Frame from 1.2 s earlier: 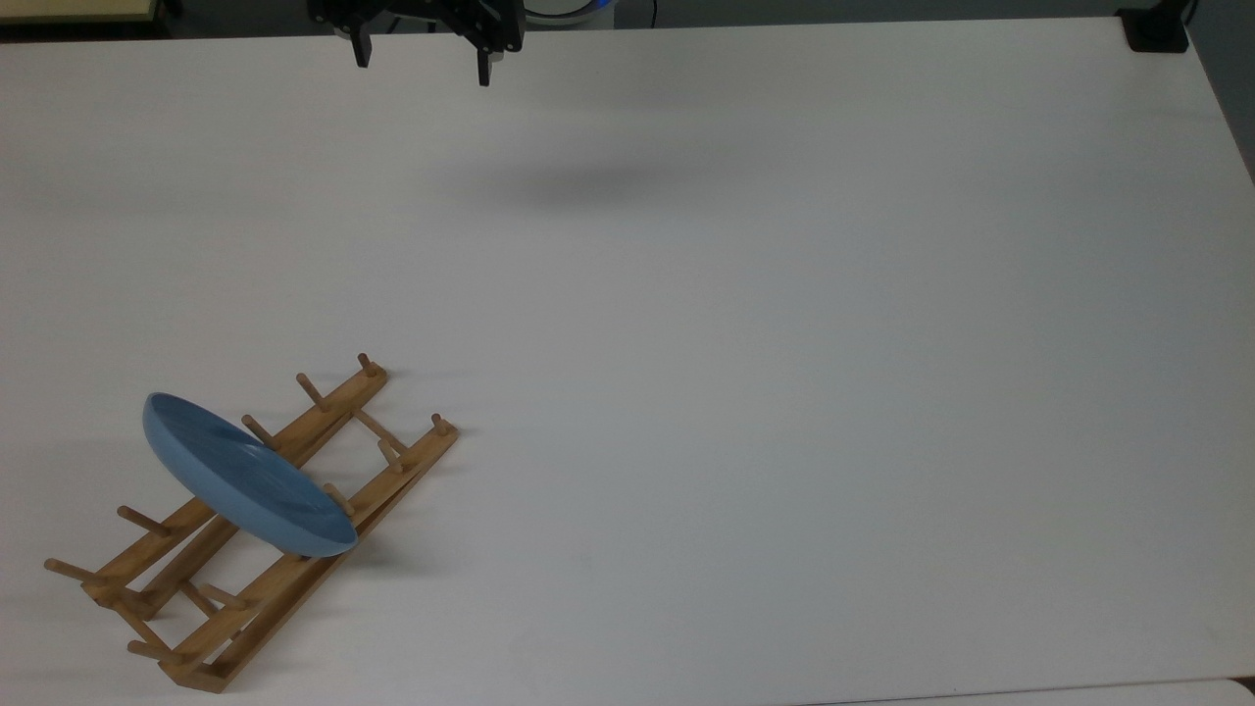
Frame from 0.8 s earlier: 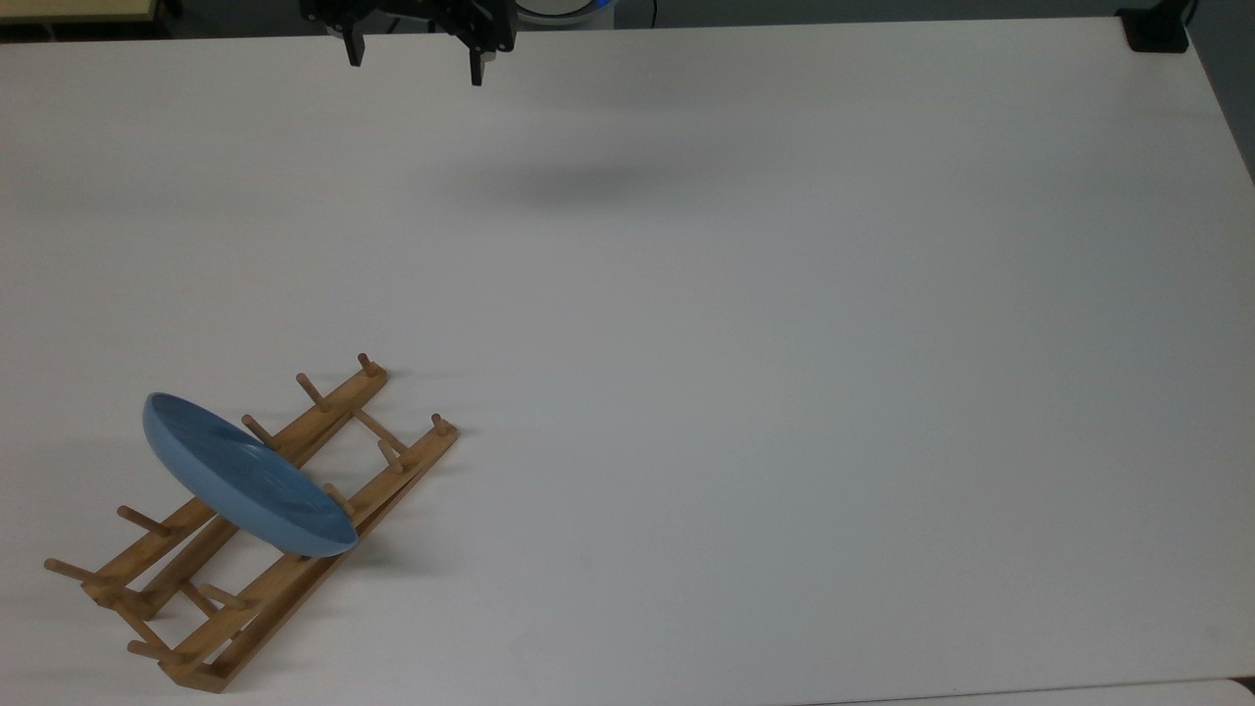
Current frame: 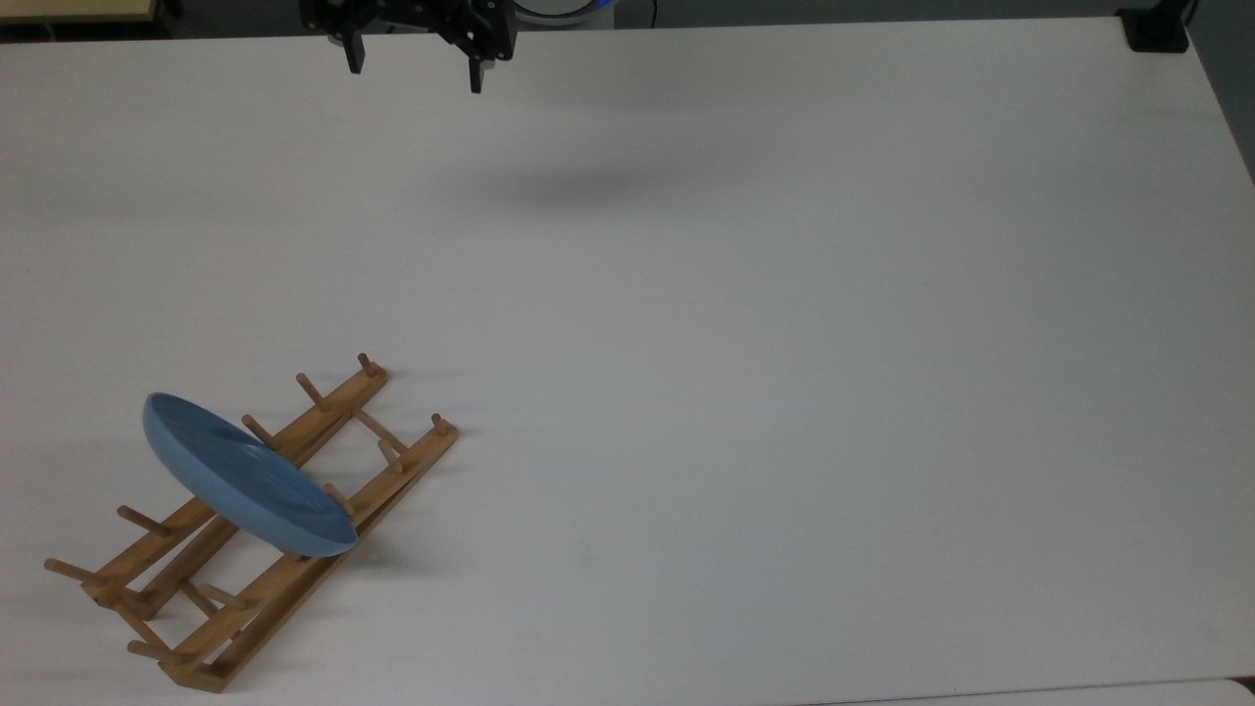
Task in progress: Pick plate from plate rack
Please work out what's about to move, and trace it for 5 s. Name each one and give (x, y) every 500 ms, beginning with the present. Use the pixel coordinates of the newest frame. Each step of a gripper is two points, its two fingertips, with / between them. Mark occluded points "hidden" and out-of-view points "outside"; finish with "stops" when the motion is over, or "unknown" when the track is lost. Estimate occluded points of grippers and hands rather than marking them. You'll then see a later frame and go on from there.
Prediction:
blue plate: (251, 475) (251, 475) (251, 475) (251, 475) (251, 475) (251, 475) (249, 478) (232, 481) (189, 453) (227, 445) (317, 408)
gripper: (362, 70)/(471, 88) (287, 133)/(398, 154) (165, 239)/(285, 262) (85, 310)/(204, 339) (90, 385)/(191, 409) (112, 409)/(171, 423) (139, 421)/(154, 425) (118, 418)/(131, 421) (72, 387)/(80, 389) (73, 357)/(79, 359) (207, 349)/(213, 351)

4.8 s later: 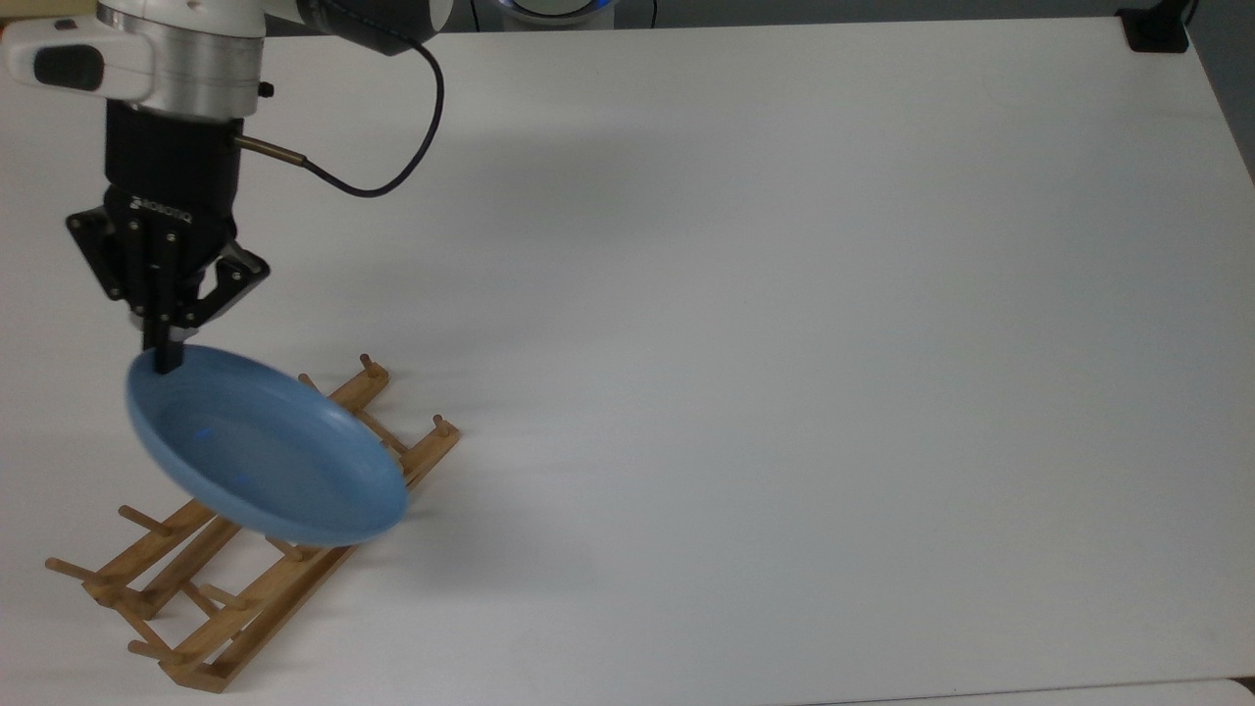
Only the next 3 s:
blue plate: (267, 445) (418, 334) (522, 180) (543, 142) (532, 158) (527, 204) (527, 204)
gripper: (157, 364)/(163, 366) (307, 288)/(312, 289) (417, 190)/(421, 188) (459, 193)/(463, 190) (468, 221)/(471, 217) (459, 267)/(468, 258) (412, 260)/(463, 224)

